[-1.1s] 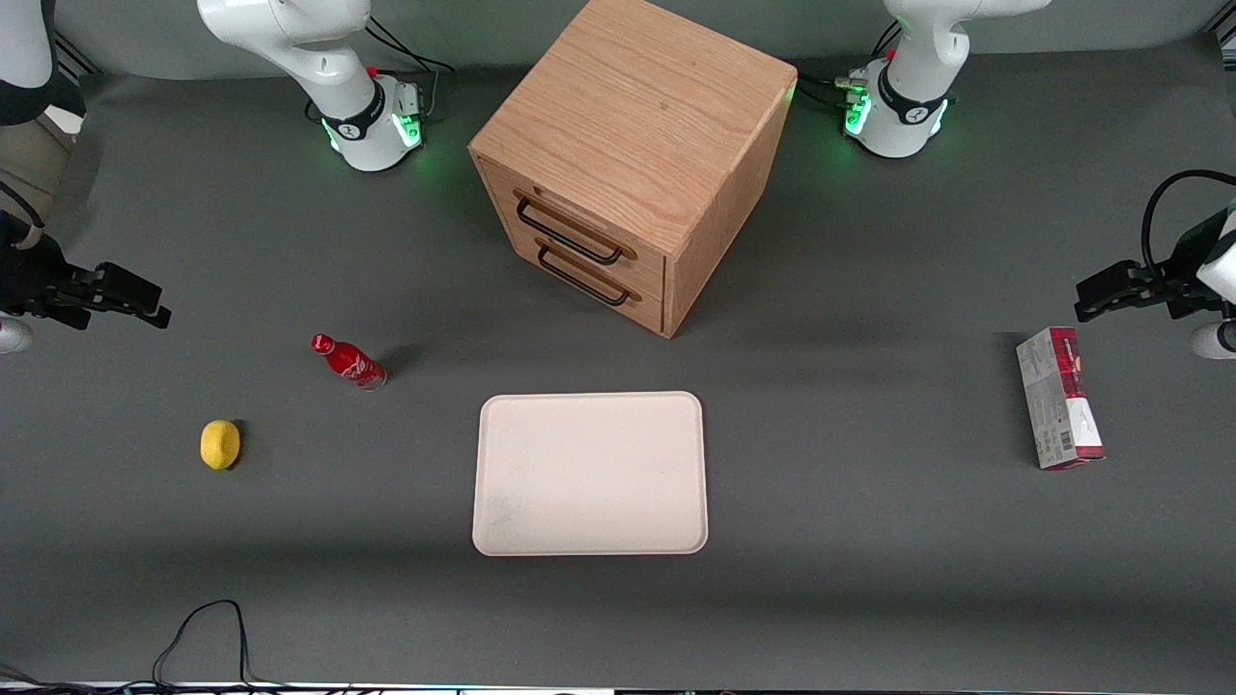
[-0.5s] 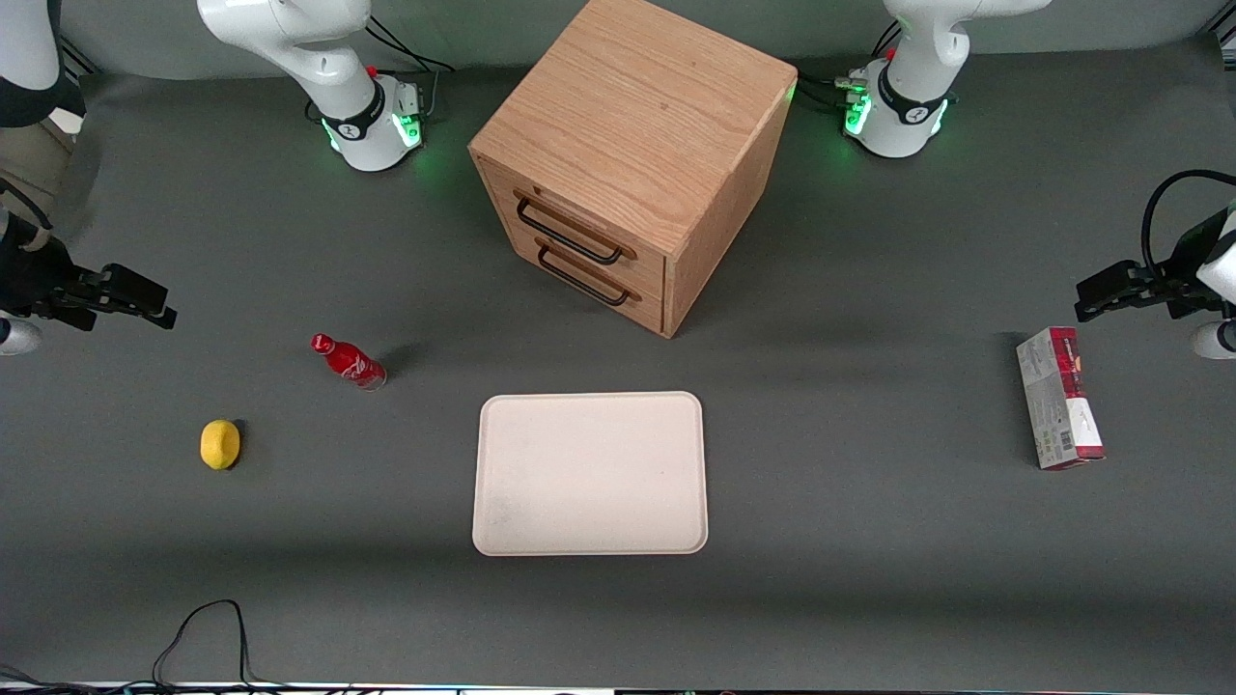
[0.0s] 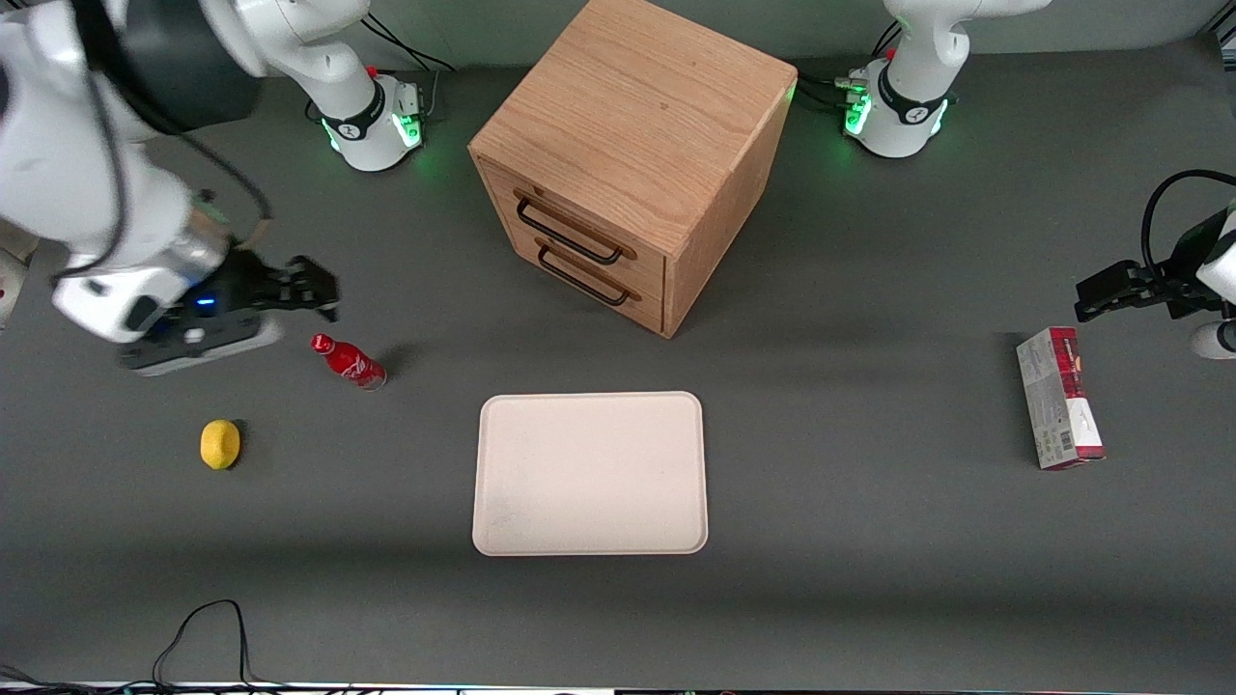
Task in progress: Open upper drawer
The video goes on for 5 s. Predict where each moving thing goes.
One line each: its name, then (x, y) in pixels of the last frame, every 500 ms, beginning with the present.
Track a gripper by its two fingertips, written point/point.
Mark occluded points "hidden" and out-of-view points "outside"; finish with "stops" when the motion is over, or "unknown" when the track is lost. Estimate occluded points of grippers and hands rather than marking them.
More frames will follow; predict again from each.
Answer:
wooden drawer with black handle: (620, 154) (620, 154) (620, 154) (620, 154) (620, 154) (620, 154) (620, 154) (620, 154) (613, 165) (605, 177) (596, 190)
gripper: (258, 337)/(332, 316) (442, 294)/(500, 253) (502, 273)/(545, 221) (510, 276)/(543, 220) (521, 268)/(552, 211) (526, 285)/(557, 232) (532, 286)/(562, 234) (537, 292)/(567, 242) (537, 294)/(567, 244) (525, 312)/(555, 260) (511, 333)/(542, 282)

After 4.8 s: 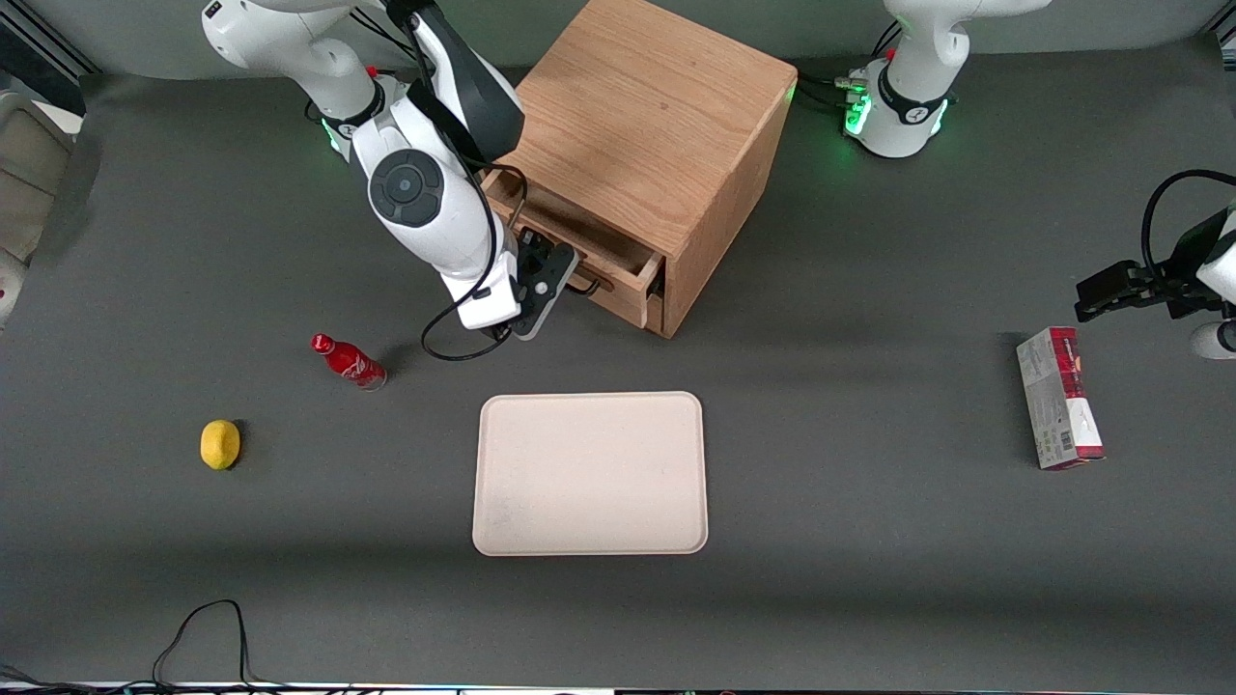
wooden drawer with black handle: (601, 183) (590, 200) (577, 217) (561, 242) (543, 268) (530, 287) stops
gripper: (516, 324)/(546, 273) (505, 343)/(538, 292) (493, 363)/(527, 313) (474, 388)/(510, 337) (445, 415)/(482, 364) (431, 428)/(468, 377) (424, 436)/(463, 385) (422, 436)/(460, 384) (400, 431)/(442, 376) (277, 387)/(341, 340) (161, 358)/(239, 336)

